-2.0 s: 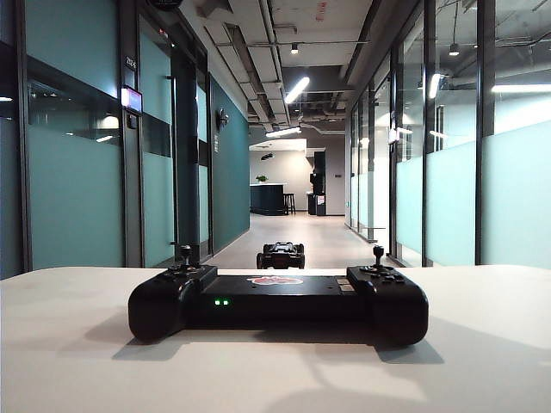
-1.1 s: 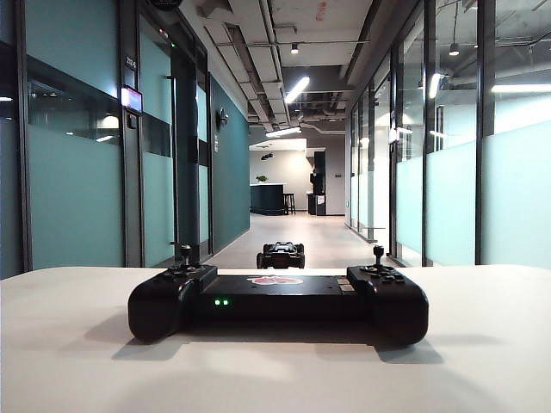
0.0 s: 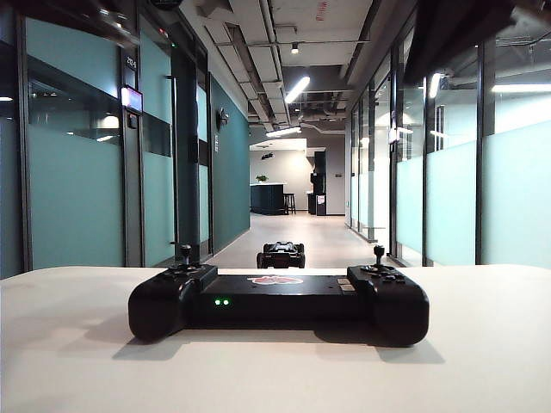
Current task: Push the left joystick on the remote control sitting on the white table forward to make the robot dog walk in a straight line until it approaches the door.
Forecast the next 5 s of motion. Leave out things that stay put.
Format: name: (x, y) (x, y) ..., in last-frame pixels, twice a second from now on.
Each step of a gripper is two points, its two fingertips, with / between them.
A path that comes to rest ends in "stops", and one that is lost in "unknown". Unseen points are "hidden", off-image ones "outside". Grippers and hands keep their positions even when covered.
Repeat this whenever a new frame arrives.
black remote control: (278, 302) (278, 302) (278, 302) (278, 301) (281, 299) (287, 298) (292, 296) (298, 298) stops
robot's left gripper: (134, 42)/(134, 42) (146, 66)/(146, 66) (149, 63)/(149, 63) (152, 61)/(152, 61) (152, 61)/(152, 61) (152, 61)/(152, 61) (171, 143)/(171, 143) (195, 213)/(195, 213) (213, 265)/(213, 265) (220, 270)/(220, 270) (225, 269)/(225, 269)
robot's right gripper: (417, 83)/(417, 83) (384, 194)/(427, 204) (372, 255)/(443, 265) (366, 294)/(437, 300) (359, 317)/(429, 322) (374, 325)/(420, 328) (380, 324)/(428, 328) (384, 325)/(432, 328) stops

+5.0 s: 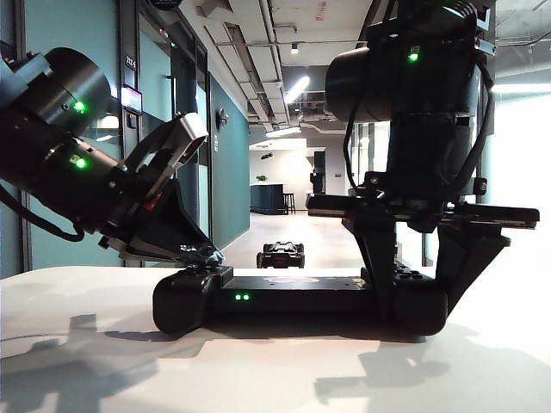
black remote control: (300, 299) (300, 299) (300, 299) (300, 299) (300, 299) (300, 299) (300, 299) (300, 299) (299, 298) (296, 297) (288, 296)
black robot dog: (281, 256) (281, 256) (280, 256) (282, 252) (288, 247) (293, 240) (297, 235) (301, 231) stops
robot's left gripper: (225, 269)/(225, 269) (226, 267)/(226, 267) (227, 264)/(227, 264) (226, 264)/(226, 264) (226, 264)/(226, 264) (226, 264)/(226, 264) (226, 264)/(226, 264) (226, 263)/(226, 263) (157, 85)/(157, 85) (96, 9)/(96, 9) (60, 0)/(60, 0)
robot's right gripper: (387, 325)/(434, 328) (387, 325)/(434, 328) (386, 325)/(434, 328) (386, 326)/(434, 328) (387, 326)/(435, 328) (386, 325)/(434, 328) (386, 325)/(434, 328) (386, 325)/(434, 328) (387, 326)/(435, 328) (369, 296)/(427, 299) (440, 156)/(441, 156)

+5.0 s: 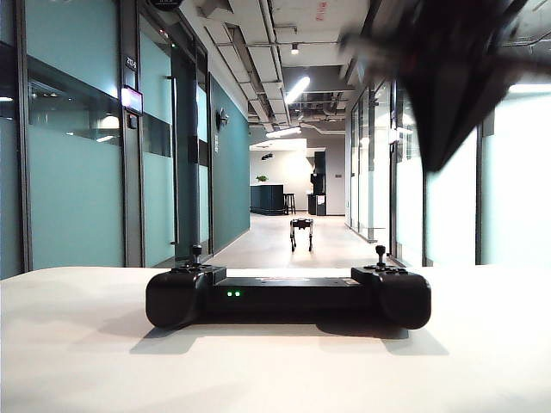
robot's left gripper: outside (29, 44)/(29, 44) (16, 60)/(16, 60) (10, 36)/(10, 36) outside outside outside stops
robot's right gripper: (435, 175)/(437, 176) (418, 68)/(419, 68) (419, 72)/(419, 72) (419, 72)/(419, 72) (419, 73)/(419, 73) (419, 73)/(419, 73) (419, 72)/(419, 72) (419, 72)/(419, 73) (506, 73)/(506, 73) outside outside

